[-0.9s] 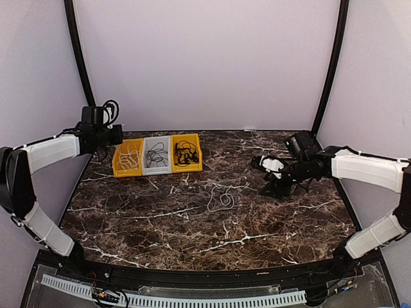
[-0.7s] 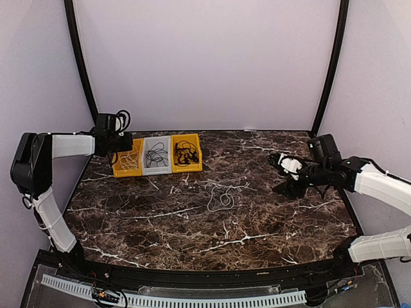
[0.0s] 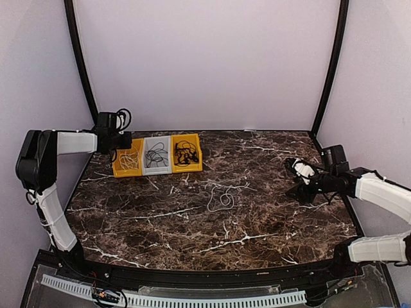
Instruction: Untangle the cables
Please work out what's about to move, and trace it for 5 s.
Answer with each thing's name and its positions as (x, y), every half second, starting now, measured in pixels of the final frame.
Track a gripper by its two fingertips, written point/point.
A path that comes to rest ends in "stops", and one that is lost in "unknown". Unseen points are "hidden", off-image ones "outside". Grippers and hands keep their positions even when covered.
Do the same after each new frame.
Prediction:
white cable: (221, 198) (221, 198) (221, 198) (221, 198) (221, 198) (221, 198) (223, 197) (224, 182) (192, 150) (163, 132) (137, 118)
robot's left gripper: (129, 140)/(129, 140) (127, 148)/(137, 147) (118, 143)/(129, 141) (158, 143)/(166, 145) (189, 181)/(197, 182) (199, 185)/(206, 187) (210, 185)/(211, 185) (192, 169)/(193, 170) (121, 110)/(121, 110) (112, 78)/(112, 78) (110, 69)/(111, 69)
robot's right gripper: (286, 193)/(295, 180) (285, 193)/(293, 181) (269, 180)/(275, 168) (242, 182)/(245, 172) (230, 191)/(233, 183) (230, 187)/(231, 185) (230, 187)/(231, 187) (249, 178)/(249, 178) (253, 176)/(253, 176) (249, 168)/(251, 163) (259, 188)/(262, 183)

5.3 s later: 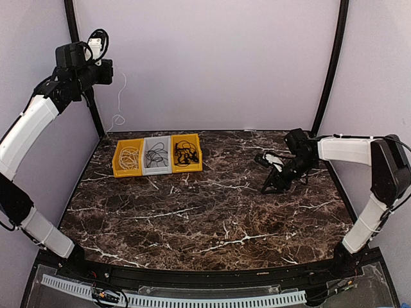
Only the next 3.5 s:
white cable: (119, 109) (124, 121) (125, 138) (125, 147) (129, 153) (130, 156) stops
robot's left gripper: (110, 65)/(111, 65) (104, 80)/(105, 80) (101, 92)/(101, 92) (101, 111)/(101, 111) (122, 139)/(123, 139) (131, 145)/(135, 144) (113, 135)/(123, 133) (114, 120)/(123, 120)
robot's right gripper: (262, 192)/(265, 186) (262, 192)/(265, 185) (262, 192)/(265, 184) (262, 192)/(265, 185) (262, 192)/(265, 185) (262, 192)/(265, 185) (265, 176)/(269, 168) (284, 124)/(305, 113)

